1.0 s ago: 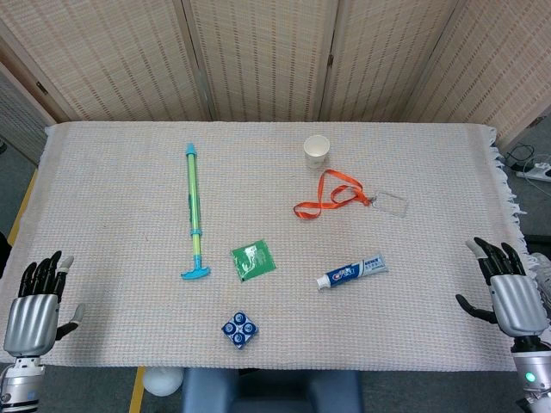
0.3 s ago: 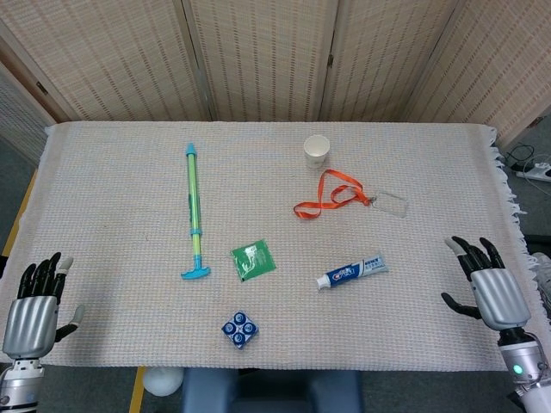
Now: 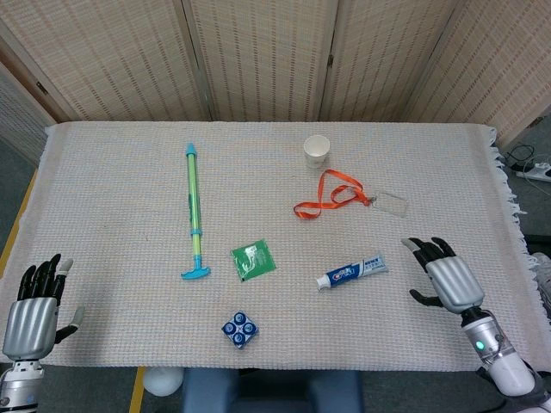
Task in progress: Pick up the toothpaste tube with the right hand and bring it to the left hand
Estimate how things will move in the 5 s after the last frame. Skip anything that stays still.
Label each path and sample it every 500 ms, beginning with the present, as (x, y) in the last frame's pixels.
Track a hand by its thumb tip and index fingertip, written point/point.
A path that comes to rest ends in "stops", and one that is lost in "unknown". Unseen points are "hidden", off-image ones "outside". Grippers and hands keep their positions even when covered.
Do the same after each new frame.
blue and white toothpaste tube: (352, 272) (352, 272) (352, 272) (349, 269) (343, 264) (306, 250) (268, 250) (257, 258) (257, 260) stops
left robot hand: (82, 308)/(71, 261) (76, 310)/(64, 263) (74, 311)/(62, 262) (74, 310)/(62, 262) (81, 305)/(70, 256) (153, 281)/(147, 230) (217, 276)/(215, 225) (230, 274)/(228, 225) (226, 270)/(224, 223) (220, 269)/(215, 221) (216, 269)/(212, 220)
right robot hand: (411, 292)/(403, 240) (374, 287)/(364, 254) (356, 281)/(347, 260) (352, 277)/(345, 259) (344, 271)/(339, 255) (310, 257)/(304, 239) (274, 256)/(265, 238) (263, 265)/(255, 246) (263, 266)/(254, 247) (263, 269)/(256, 250) (263, 272)/(254, 252)

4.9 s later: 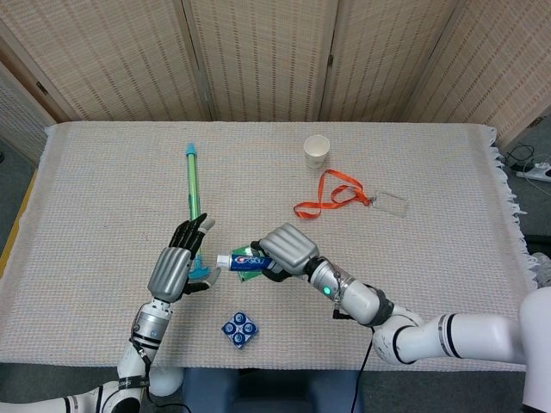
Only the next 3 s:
blue and white toothpaste tube: (257, 263) (255, 268) (252, 270) (255, 269) (277, 267) (306, 270) (306, 274)
left robot hand: (218, 268)/(214, 220) (211, 269)/(208, 218) (210, 268)/(208, 218) (204, 265)/(202, 217) (189, 261)/(188, 218) (157, 261)/(155, 219) (132, 262)/(130, 220)
right robot hand: (263, 271)/(254, 251) (263, 274)/(253, 256) (262, 276)/(251, 257) (265, 275)/(255, 255) (286, 273)/(276, 254) (329, 261)/(314, 239) (350, 244)/(328, 216)

